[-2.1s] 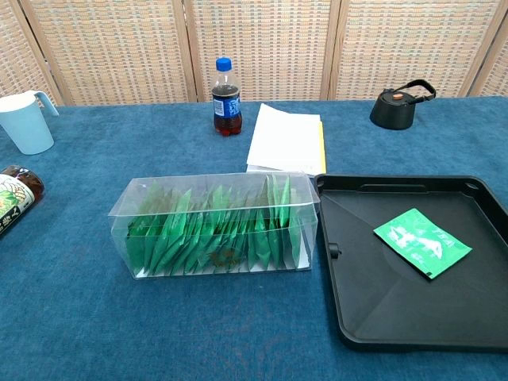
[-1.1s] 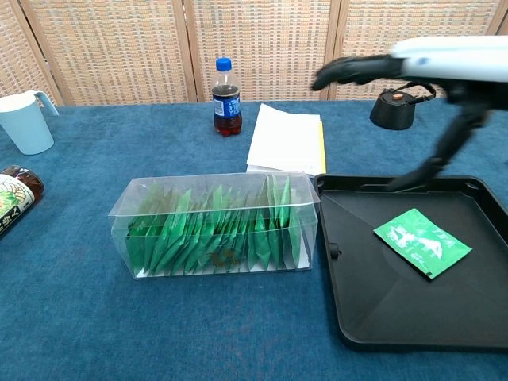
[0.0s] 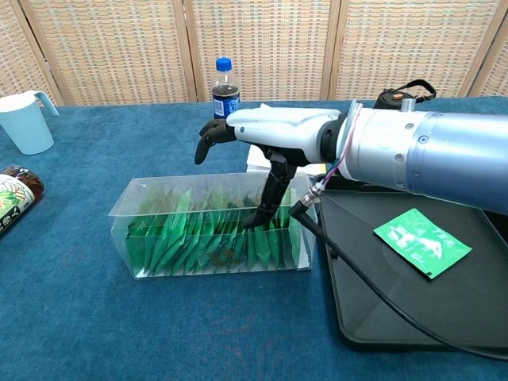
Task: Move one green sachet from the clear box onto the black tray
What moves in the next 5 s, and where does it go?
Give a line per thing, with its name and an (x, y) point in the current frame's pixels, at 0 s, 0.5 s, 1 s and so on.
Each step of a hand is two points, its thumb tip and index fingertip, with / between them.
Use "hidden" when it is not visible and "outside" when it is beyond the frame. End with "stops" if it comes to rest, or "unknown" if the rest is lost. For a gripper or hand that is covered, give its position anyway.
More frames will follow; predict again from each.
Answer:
clear plastic box lid: (217, 193) (216, 177) (217, 150) (219, 148) (220, 152) stops
five-fingered robot hand: (244, 225)/(198, 162) (230, 190)/(207, 167) (227, 135)/(212, 115) (233, 119)/(219, 103) (226, 144)/(205, 122) (237, 217)/(205, 193) (242, 223)/(212, 200) (241, 225)/(214, 202) (240, 219)/(217, 198) (241, 214)/(221, 195) (243, 211)/(227, 196)

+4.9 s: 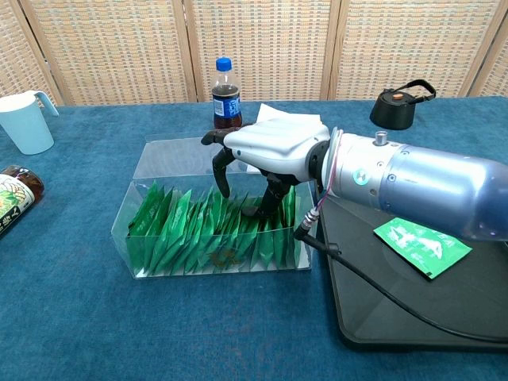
green tea sachet: (234, 230) (234, 230) (234, 230) (234, 230) (234, 230) (236, 230) (236, 230) (234, 225) (254, 169) (298, 86) (410, 160)
five-fingered robot hand: (243, 210)/(226, 196) (244, 211)/(228, 197) (244, 207)/(232, 196) (242, 203)/(234, 194) (243, 198)/(239, 192) (247, 200)/(244, 194) (246, 199)/(243, 195) (245, 188)/(242, 186) (267, 137)/(264, 133) (320, 52)/(315, 43) (435, 124)/(430, 120)

